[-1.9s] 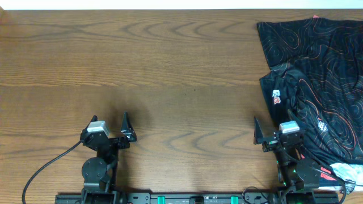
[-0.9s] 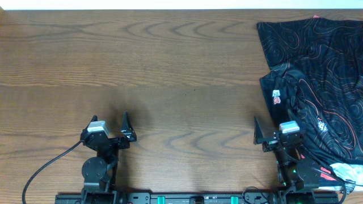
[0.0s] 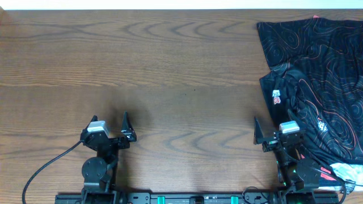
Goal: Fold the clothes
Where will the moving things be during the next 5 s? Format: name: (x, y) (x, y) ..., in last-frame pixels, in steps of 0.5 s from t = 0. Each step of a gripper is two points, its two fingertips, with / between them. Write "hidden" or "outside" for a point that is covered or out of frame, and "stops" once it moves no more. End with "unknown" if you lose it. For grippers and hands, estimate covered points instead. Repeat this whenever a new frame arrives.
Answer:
black jersey with contour lines: (321, 93) (321, 93) (321, 93) (321, 93) (321, 90) (313, 82) (290, 82) (267, 91) (265, 92) (264, 93) (202, 89)
robot's left gripper: (97, 117)/(126, 114) (102, 121)/(131, 118) (102, 125)/(131, 120) (109, 125)/(137, 122) (109, 124)/(137, 120) (109, 123)/(137, 119) (109, 117)/(137, 114) (113, 111)/(139, 106) (141, 115)/(161, 104) (178, 109)/(181, 108) (113, 62)/(114, 61)
robot's right gripper: (256, 117)/(287, 110) (258, 117)/(288, 113) (265, 110)/(296, 110) (269, 127)/(296, 128) (289, 130)/(289, 130) (265, 81)/(265, 81) (192, 98)/(192, 98) (188, 106)/(214, 98) (257, 95)/(287, 100) (262, 98)/(292, 104) (262, 99)/(293, 106)

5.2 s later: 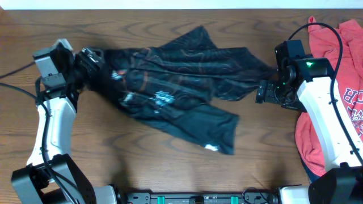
black jersey with contour lines: (178, 88) (162, 87) (160, 89) (155, 94) (151, 96) (151, 96) (162, 98) (175, 101) (181, 101) (178, 96) (175, 97)
robot's left gripper: (89, 69)/(104, 54) (143, 136)/(162, 120) (169, 135)/(174, 131) (126, 143)/(126, 142) (114, 145)/(115, 144) (112, 145)/(113, 145) (111, 144)/(112, 143) (113, 134)/(113, 133) (113, 151)/(113, 151) (91, 122)/(91, 122) (89, 105)/(89, 104)
robot's right gripper: (262, 99)/(293, 106) (262, 99)/(293, 105) (262, 100)/(293, 106) (249, 101)/(276, 108) (239, 102)/(256, 108) (237, 83)/(251, 88) (251, 87)/(251, 87) (293, 96)/(293, 96) (296, 118)/(296, 118) (286, 91)/(286, 91) (264, 79)/(264, 79)

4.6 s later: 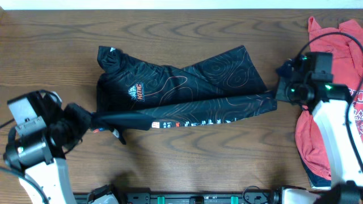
black jersey with contour lines: (177, 95) (175, 97) (174, 98) (174, 98) (174, 98) (184, 101) (188, 101) (189, 101) (189, 101) (190, 102) (193, 107)
robot's left gripper: (88, 114)/(88, 114) (91, 104)/(91, 104) (93, 108)/(105, 93) (104, 128)/(119, 114) (115, 130)/(120, 126) (119, 117)/(119, 116) (121, 105)/(122, 104) (110, 120)/(117, 112) (114, 116)/(120, 111) (115, 128)/(123, 122) (114, 152)/(123, 144)
robot's right gripper: (278, 88)/(278, 88) (259, 79)/(259, 79) (246, 78)/(257, 79) (262, 95)/(273, 98) (264, 101)/(264, 101) (278, 117)/(278, 117) (282, 118)/(284, 119) (275, 111)/(284, 114) (264, 105)/(270, 106) (262, 109)/(269, 111) (271, 125)/(277, 127)

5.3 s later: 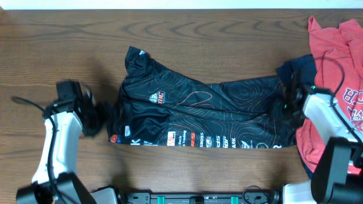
black jersey with contour lines: (196, 111) (196, 111) (195, 111) (195, 111) (195, 111) (195, 111) (197, 114) (198, 118) (200, 122) (201, 127) (201, 127)
robot's left gripper: (104, 125)/(117, 114) (115, 69)/(132, 60) (132, 62)/(138, 59) (127, 55)/(128, 54) (127, 61)/(128, 61) (127, 49)/(127, 49) (148, 72)/(149, 72) (153, 98)/(153, 99) (144, 108)/(144, 108) (141, 118)/(141, 118) (133, 122)/(147, 119)
robot's right gripper: (270, 116)/(284, 122) (260, 94)/(277, 98) (258, 89)/(275, 92) (258, 74)/(276, 77) (259, 72)/(274, 75) (274, 77)/(274, 77) (282, 93)/(282, 93) (291, 102)/(291, 102) (299, 116)/(299, 116) (303, 121)/(304, 121) (303, 123)/(310, 126)

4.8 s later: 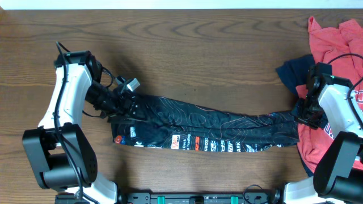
black jersey with contour lines: (201, 127) (201, 127) (201, 127) (187, 125) (168, 121) (168, 121) (170, 121) (179, 118) (181, 117) (179, 118) (178, 118)
robot's left gripper: (134, 122)/(147, 120) (135, 112)/(149, 111) (142, 115)/(154, 114) (123, 107)/(137, 104) (103, 112)/(120, 98) (98, 110)/(117, 95) (101, 119)/(120, 104) (102, 123)/(121, 107) stops
robot's right gripper: (304, 123)/(310, 126) (292, 120)/(303, 124) (289, 120)/(300, 124) (282, 116)/(294, 121) (268, 117)/(283, 121) (249, 120)/(266, 122) (264, 120)/(264, 120) (262, 98)/(262, 98) (221, 106)/(221, 106) (204, 111)/(204, 111) (179, 120)/(194, 115)

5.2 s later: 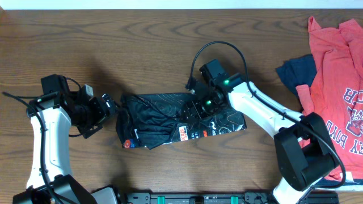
black jersey with contour lines: (178, 118) (178, 118) (178, 118) (178, 118) (178, 118) (178, 118) (178, 118) (178, 118) (175, 118) (164, 119) (153, 120)
robot's left gripper: (102, 125)/(122, 109) (101, 126)/(121, 110) (102, 127)/(121, 112) (102, 127)/(121, 112) (101, 127)/(121, 112) (101, 127)/(121, 112) (103, 128)/(123, 113) (117, 125)/(138, 116) (137, 121)/(144, 119) (117, 120)/(119, 119) (127, 110)/(128, 109)
robot's right gripper: (182, 119)/(198, 114) (203, 110)/(223, 106) (177, 130)/(196, 121) (197, 117)/(216, 109) (200, 121)/(213, 117) (192, 125)/(193, 125) (191, 126)/(204, 120) (214, 108)/(231, 104) (214, 108)/(231, 104) (228, 105)/(246, 103) (238, 102)/(257, 102)

